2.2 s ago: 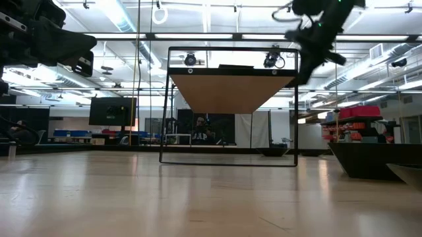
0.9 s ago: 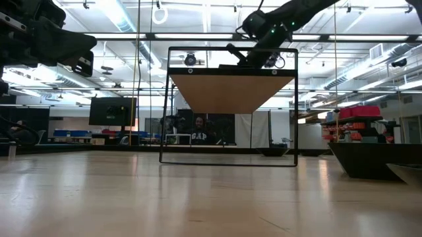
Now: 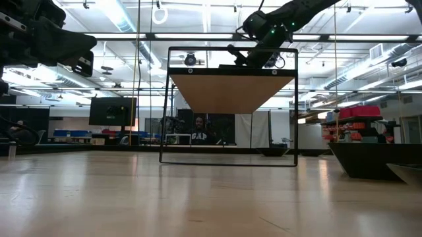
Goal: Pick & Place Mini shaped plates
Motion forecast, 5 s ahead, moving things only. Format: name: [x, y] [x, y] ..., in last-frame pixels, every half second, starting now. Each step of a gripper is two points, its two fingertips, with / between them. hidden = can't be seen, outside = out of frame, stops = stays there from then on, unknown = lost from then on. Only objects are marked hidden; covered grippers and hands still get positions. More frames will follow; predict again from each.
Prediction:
small black bowl: [273, 151] [273, 151] [273, 151] [273, 151] [273, 151] [273, 151] [273, 151] [273, 151] [273, 151] [273, 147] [273, 127]
robot's right gripper: [229, 84]/[237, 90] [240, 72]/[249, 79] [266, 87]/[276, 93] [281, 111]/[292, 118] [291, 131]/[302, 138] [289, 143]/[301, 149] [287, 147]/[299, 153] [281, 149]/[292, 156] [285, 151]/[288, 154] [286, 152]/[286, 153] [293, 130]/[293, 130]

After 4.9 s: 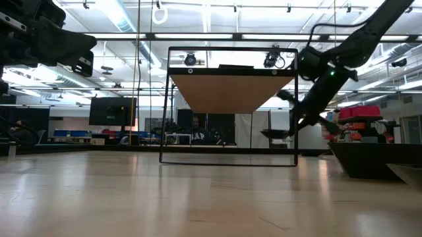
small black bowl: [276, 134] [260, 99] [243, 65] [227, 30] [225, 42] [224, 53] [218, 49] [219, 51] [223, 55] [225, 59] [224, 65]
robot's right gripper: [290, 135]/[290, 135] [289, 96]/[289, 96] [259, 50]/[259, 50] [231, 36]/[231, 37] [225, 49]/[225, 49] [226, 56]/[226, 56] [227, 56]/[227, 56] [227, 57]/[227, 57] [237, 67]/[237, 67] [240, 73]/[240, 73] [239, 72]/[241, 74]

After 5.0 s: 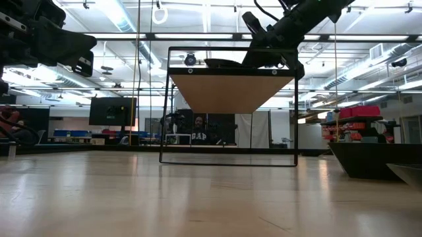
robot's right gripper: [239, 72]/[241, 74] [235, 64]/[241, 71] [247, 50]/[253, 58] [272, 75]/[278, 79] [283, 91]/[288, 94] [302, 101]/[303, 99] [319, 120]/[317, 113] [324, 134]/[320, 124] [340, 145]/[334, 135] [342, 141]/[342, 132] [327, 142]/[327, 136]

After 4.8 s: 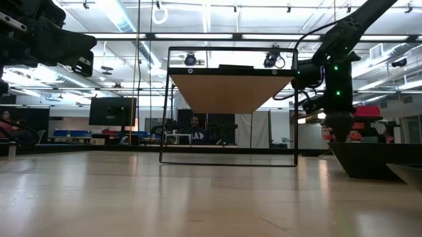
shallow black mini plate: [311, 153] [311, 153] [311, 153] [311, 153] [311, 153] [311, 153] [311, 153] [313, 153] [316, 152] [316, 143] [308, 114]
robot's right gripper: [341, 145]/[342, 137] [319, 140]/[318, 134] [323, 146]/[320, 138] [328, 156]/[323, 147] [326, 157]/[321, 148] [325, 158]/[320, 148] [324, 159]/[319, 149] [321, 156]/[318, 150] [322, 155]/[321, 153] [323, 147]/[323, 147] [316, 120]/[316, 120]

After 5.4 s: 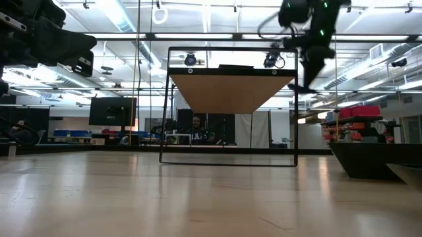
shallow black mini plate: [302, 90] [258, 64] [235, 68] [230, 68] hidden hidden hidden hidden hidden hidden hidden
robot's right gripper: [306, 88]/[306, 88] [257, 61]/[257, 61] [229, 70]/[229, 70] [226, 71]/[226, 71] [224, 77]/[224, 77] [223, 79]/[223, 79] [227, 83]/[227, 83] [227, 83]/[228, 83] [238, 68]/[240, 69] [287, 82]/[289, 82] [347, 96]/[349, 96]

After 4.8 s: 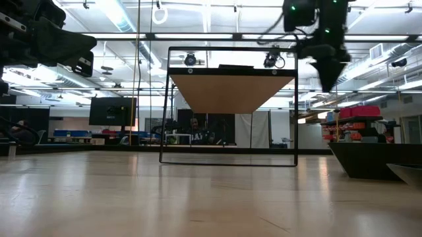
robot's right gripper: [326, 92]/[329, 91] [359, 104]/[358, 104] [360, 112]/[356, 113] [386, 125]/[379, 126] [385, 136]/[374, 137] [387, 146]/[377, 145] [393, 155]/[382, 154] [390, 155]/[384, 154] [387, 154]/[386, 154] [385, 147]/[385, 147] [368, 133]/[368, 133]

